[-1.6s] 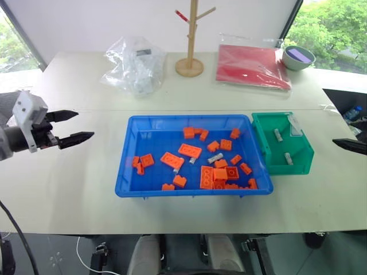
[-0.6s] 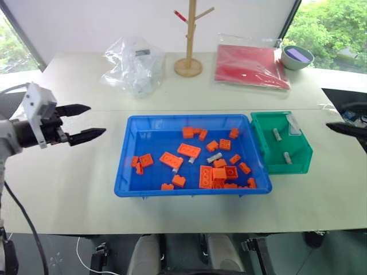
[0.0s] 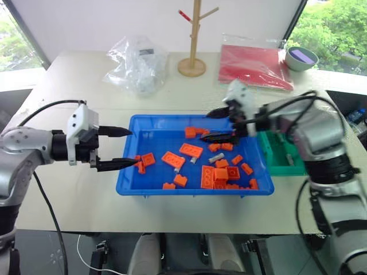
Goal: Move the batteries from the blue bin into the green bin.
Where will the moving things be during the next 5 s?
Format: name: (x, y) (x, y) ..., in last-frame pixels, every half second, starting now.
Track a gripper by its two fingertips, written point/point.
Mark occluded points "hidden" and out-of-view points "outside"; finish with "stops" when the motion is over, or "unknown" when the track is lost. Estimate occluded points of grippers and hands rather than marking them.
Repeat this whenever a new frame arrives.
grey battery: (178, 166) (178, 166) (178, 166) (178, 166) (178, 166) (177, 165) (178, 164) (179, 162) (209, 146) (251, 145) hidden
grey battery: (194, 157) hidden hidden hidden (192, 156) (190, 157) hidden hidden (203, 160) stops
long orange brick: (172, 160) (172, 160) (171, 160) (164, 159) (145, 157) (143, 158) (145, 158) stops
small orange brick: (179, 181) (179, 181) (179, 181) (179, 181) (179, 181) (180, 181) (184, 182) (188, 183) stops
left gripper: (133, 133)/(139, 161) (138, 140)/(140, 170) (141, 145)/(141, 176) (137, 142)/(140, 171) (142, 139)/(146, 168) (144, 138)/(148, 167) (146, 135)/(150, 164) (147, 133)/(151, 162) (151, 132)/(154, 160) (155, 130)/(158, 158) (156, 130)/(159, 158)
right gripper: (199, 138)/(205, 116) (179, 156)/(185, 134) (164, 169)/(169, 149) (161, 163)/(165, 150) (149, 161)/(155, 146) (173, 171)/(181, 150) (173, 170)/(182, 153) (174, 169)/(183, 155) (190, 150)/(199, 137) (207, 143)/(220, 127) (202, 158)/(214, 141)

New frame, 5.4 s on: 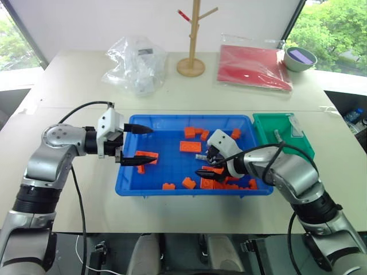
grey battery: (203, 158) (201, 157) (229, 122) (265, 140) (282, 159) stops
left gripper: (154, 131)/(157, 159) (155, 128)/(158, 155) (155, 127)/(158, 154) (156, 125)/(159, 153) (156, 124)/(160, 152) (155, 123)/(160, 151) (152, 124)/(158, 152) (152, 123)/(158, 150) stops
right gripper: (195, 172)/(206, 153) (199, 162)/(205, 153) (225, 127)/(230, 122) (256, 131)/(270, 124) (251, 140)/(262, 125) (226, 156)/(226, 136) (222, 162)/(222, 143) (219, 159)/(218, 143) (221, 158)/(216, 145) (221, 164)/(218, 151) (217, 162)/(217, 155)

